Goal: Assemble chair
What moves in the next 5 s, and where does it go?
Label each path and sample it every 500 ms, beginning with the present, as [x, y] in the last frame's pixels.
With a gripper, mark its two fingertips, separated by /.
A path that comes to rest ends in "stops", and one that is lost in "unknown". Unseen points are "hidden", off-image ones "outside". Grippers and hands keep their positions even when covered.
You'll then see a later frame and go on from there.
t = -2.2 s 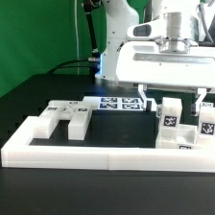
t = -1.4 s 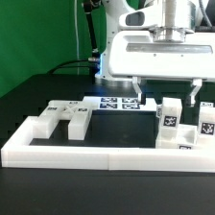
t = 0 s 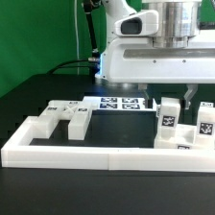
white chair leg: [169, 120] [164, 119] [158, 118] [151, 116] [149, 114] [149, 114] stops
white chair seat: [184, 140] [182, 140] [179, 140] [174, 140] [173, 140] [173, 140] [173, 140] [173, 140] [173, 140] [172, 140] [172, 140]
white chair leg: [206, 127] [202, 127] [196, 127] [185, 128] [180, 128] [182, 127] [183, 127] [183, 127] [183, 127] [179, 127] [175, 127]
gripper: [150, 107]/[182, 108] [157, 107]/[174, 108] [153, 105]/[168, 108] [146, 102]/[157, 107] [142, 99]/[154, 109] [137, 98]/[162, 109] [130, 99]/[162, 108] [131, 101]/[167, 105] [131, 102]/[166, 103] [134, 103]/[165, 102] [141, 102]/[157, 102]

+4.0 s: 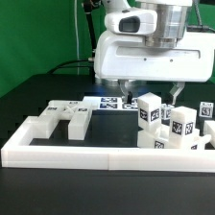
white chair leg: [149, 114] [149, 113] [149, 113] [152, 112] [156, 112] [159, 112] [161, 111] [164, 111] stops
white chair seat: [173, 140] [172, 140] [172, 140] [173, 140] [176, 140] stops
white chair leg: [183, 127] [179, 127] [175, 127] [172, 127] [168, 127] [164, 127] [163, 127] [163, 127] [163, 127] [166, 128] [166, 128]
gripper: [131, 102]/[166, 103] [134, 103]/[165, 102] [141, 102]/[157, 102] [142, 101]/[159, 103] [151, 101]/[168, 105] [153, 102]/[163, 108] [155, 99]/[156, 105] [165, 100]/[161, 105] [168, 99]/[164, 109] [164, 96]/[174, 109] [156, 97]/[179, 109]

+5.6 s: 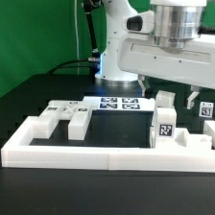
white chair leg: [166, 128] [166, 128] [168, 129] [171, 129] stops
gripper: [151, 98]/[184, 106] [157, 101]/[173, 104] [157, 101]/[171, 104] [161, 101]/[172, 105] [162, 101]/[169, 106] [164, 101]/[165, 106] [165, 101]/[164, 108] [163, 98]/[172, 111] [158, 98]/[180, 110] [150, 97]/[181, 103] [145, 98]/[181, 102]

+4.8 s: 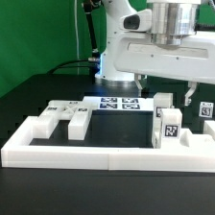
gripper: [147, 97]/[181, 103] [146, 99]/[178, 102] [154, 100]/[170, 101] [155, 99]/[168, 102] [157, 99]/[166, 103] [160, 99]/[163, 103] [163, 98]/[166, 104] [159, 96]/[181, 105] [156, 98]/[187, 104] [153, 99]/[189, 103] [148, 100]/[184, 102]

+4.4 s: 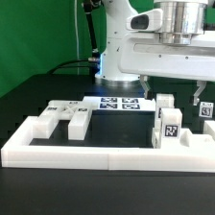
gripper: [153, 99]/[189, 103] [149, 100]/[185, 102] [158, 101]/[174, 102] [157, 100]/[173, 102] [157, 100]/[169, 103] [158, 100]/[165, 104] [161, 100]/[162, 104] [157, 99]/[169, 106] [150, 99]/[177, 106] [146, 100]/[180, 105] [146, 101]/[182, 104]

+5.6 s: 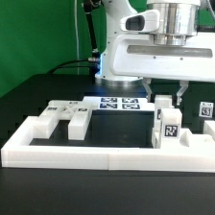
gripper: [156, 102]/[172, 103] [154, 102]/[169, 104] [156, 101]/[166, 104] [157, 101]/[164, 104] [161, 101]/[162, 105] [162, 101]/[162, 105] [159, 100]/[176, 107] [152, 100]/[182, 106] [148, 101]/[183, 105] [157, 102]/[172, 104] [157, 102]/[170, 104]

